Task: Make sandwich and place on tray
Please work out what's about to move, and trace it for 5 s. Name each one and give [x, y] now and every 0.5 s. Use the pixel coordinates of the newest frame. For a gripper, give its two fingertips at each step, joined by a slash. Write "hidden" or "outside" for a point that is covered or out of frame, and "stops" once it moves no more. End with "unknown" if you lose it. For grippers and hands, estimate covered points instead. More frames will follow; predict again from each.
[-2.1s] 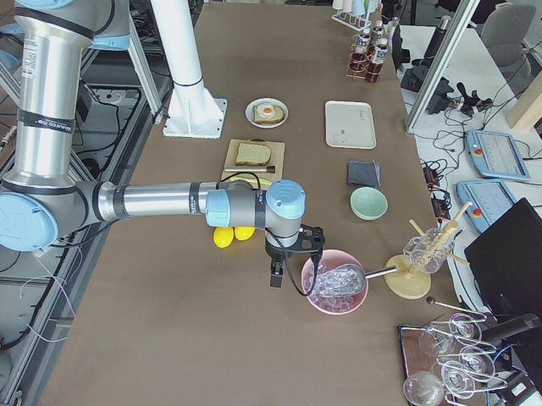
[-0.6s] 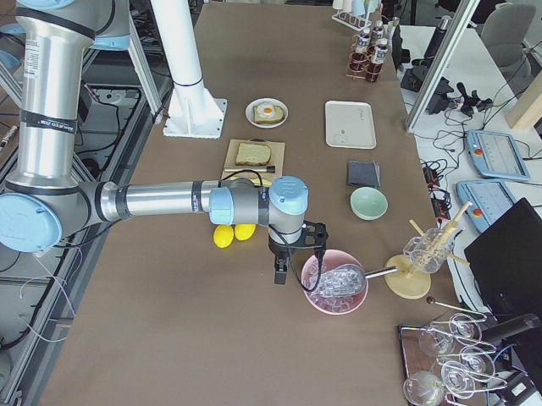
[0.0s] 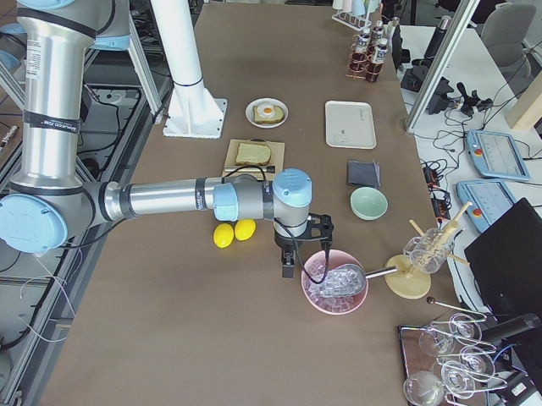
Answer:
robot's left gripper: outside/[310, 2] outside/[310, 3] outside outside [320, 4]/[316, 8] [316, 16]/[313, 20] [314, 21]/[311, 25] stops
robot's right gripper: [289, 245]/[289, 273] [295, 239]/[296, 267] [300, 232]/[304, 260] [311, 208]/[315, 235] [308, 168]/[308, 194] [294, 135]/[289, 156] [271, 126]/[263, 144] [254, 127]/[246, 144] [252, 132]/[245, 148] [251, 141]/[247, 155] [250, 147]/[246, 161]

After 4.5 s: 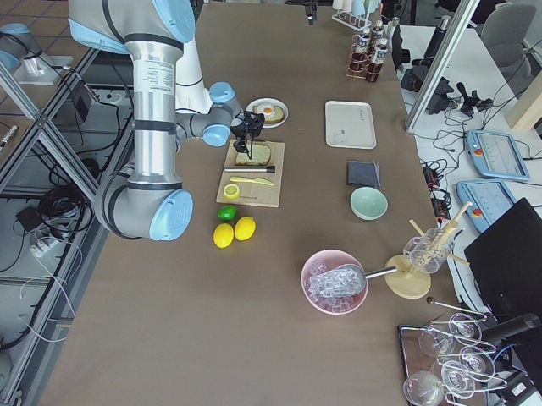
plain bread slice: [253, 154] [253, 154] [253, 154] [253, 154] [254, 153] [254, 153] [258, 141] [262, 128] [265, 118] [265, 111] [266, 104]
robot's right gripper: [252, 140]/[247, 154] [250, 147]/[246, 161] [249, 153]/[245, 165] [245, 153]/[242, 165] [244, 154]/[241, 165] [243, 158]/[243, 161] [246, 154]/[246, 155] [251, 136]/[251, 137] [256, 115]/[256, 115] [258, 107]/[258, 108] [257, 107]/[257, 107]

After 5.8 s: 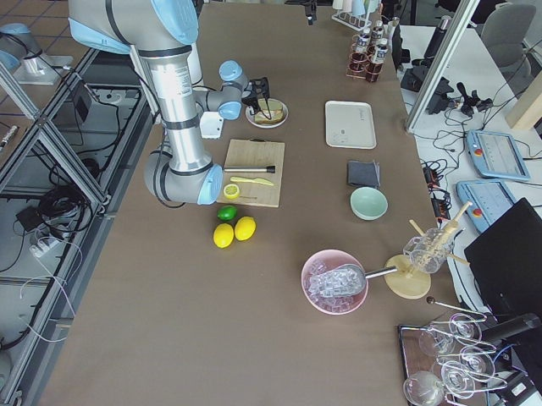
robot's left gripper: [314, 22]/[311, 26] [314, 22]/[311, 26] [314, 22]/[311, 26] [314, 23]/[310, 27] [310, 33]/[307, 37] [301, 54]/[299, 59] [289, 71]/[287, 76] [277, 85]/[275, 90] [269, 93]/[267, 97] [269, 98]/[267, 101] [269, 100]/[268, 101]
robot's right gripper: [258, 110]/[258, 111] [258, 109]/[259, 114] [265, 104]/[266, 121] [292, 127]/[289, 144] [309, 156]/[310, 173] [305, 201]/[310, 224] [290, 237]/[293, 264] [282, 246]/[283, 275] [281, 248]/[282, 277] [280, 251]/[281, 279] [280, 253]/[281, 282]

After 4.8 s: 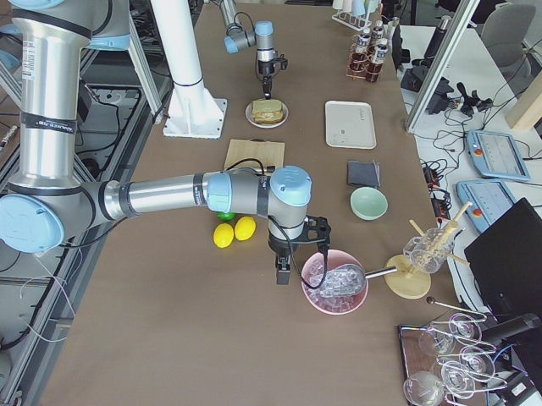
plain bread slice: [267, 106] [267, 106] [267, 106] [271, 104] [284, 101] [297, 97] [313, 99] [330, 105] [347, 111] [352, 114] [351, 115]
round white plate: [267, 113] [267, 113] [267, 113] [271, 111] [284, 107] [297, 103] [313, 105] [330, 111] [347, 117] [353, 120] [352, 121]
bread slice with fried egg: [268, 113] [268, 113] [268, 113] [272, 112] [285, 108] [299, 104] [314, 106] [331, 113] [348, 119] [354, 122] [353, 123]
robot's left gripper: [269, 99]/[267, 101] [269, 100]/[268, 102] [269, 100]/[268, 102] [269, 103]/[269, 103] [276, 100]/[276, 100] [291, 91]/[291, 91] [322, 88]/[322, 88] [346, 96]/[346, 96] [350, 105]/[350, 105] [351, 105]/[351, 107] [351, 97]/[352, 104]

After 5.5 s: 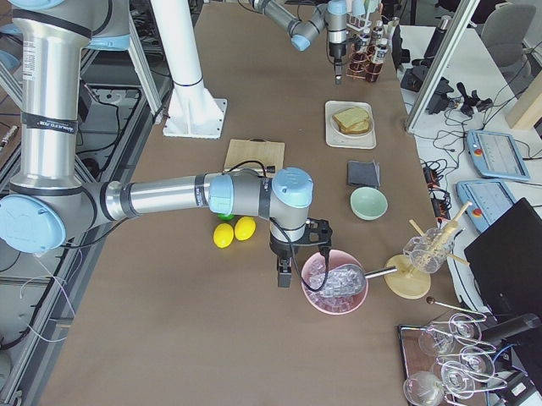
robot's left gripper: [336, 78]/[337, 84] [322, 47]/[321, 52] [320, 12]/[316, 19] outside outside stops

